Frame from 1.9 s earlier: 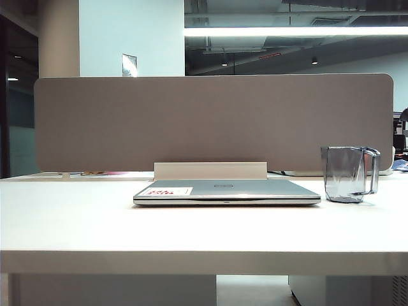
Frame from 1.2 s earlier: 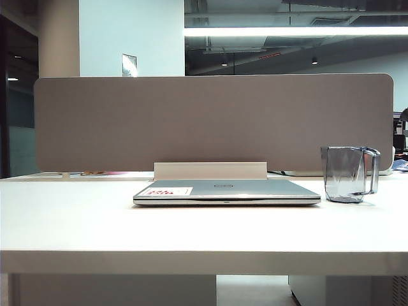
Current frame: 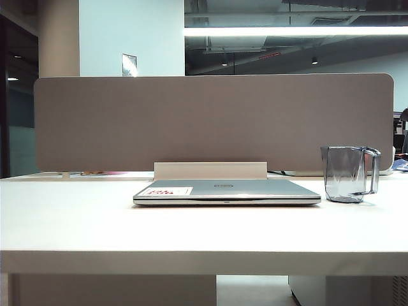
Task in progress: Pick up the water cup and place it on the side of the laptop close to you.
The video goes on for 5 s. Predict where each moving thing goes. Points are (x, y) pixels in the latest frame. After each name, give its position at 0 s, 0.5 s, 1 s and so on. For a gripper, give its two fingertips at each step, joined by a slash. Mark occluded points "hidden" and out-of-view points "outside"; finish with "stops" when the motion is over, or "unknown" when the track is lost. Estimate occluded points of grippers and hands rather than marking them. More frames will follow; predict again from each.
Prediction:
clear plastic cup with handle: (349, 174) (349, 174) (349, 174) (349, 174) (349, 174) (349, 174) (350, 174) (357, 174) (359, 175) stops
robot's right gripper: outside outside (400, 119)/(400, 119) (380, 160)/(389, 161) (371, 182)/(389, 183) (369, 167)/(387, 168) (374, 178)/(392, 179) (388, 170)/(405, 170) (390, 177)/(404, 177) (389, 169)/(402, 168) (392, 164)/(394, 164)

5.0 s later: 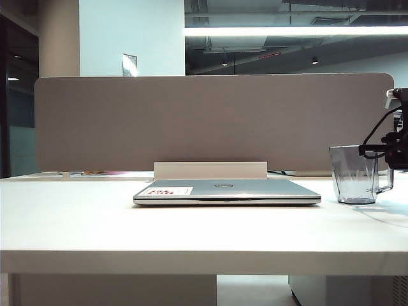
clear plastic cup with handle: (359, 174) (349, 166) (317, 133) (285, 142) (262, 167) (250, 185) (242, 184) stops
robot's right gripper: (392, 163)/(394, 163) (382, 157)/(384, 157) (348, 120)/(350, 120) (314, 125)/(316, 125) (293, 156)/(295, 156) (283, 167)/(285, 167) (275, 168)/(276, 168) (268, 169)/(281, 170) (277, 182)/(296, 183) (330, 150)/(330, 150) (385, 105)/(385, 105)

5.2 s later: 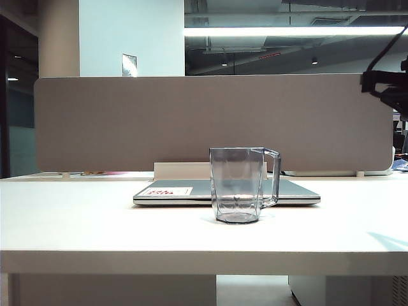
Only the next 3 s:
robot's right gripper: (388, 97)/(389, 97) (390, 94)/(390, 94) outside outside outside outside outside

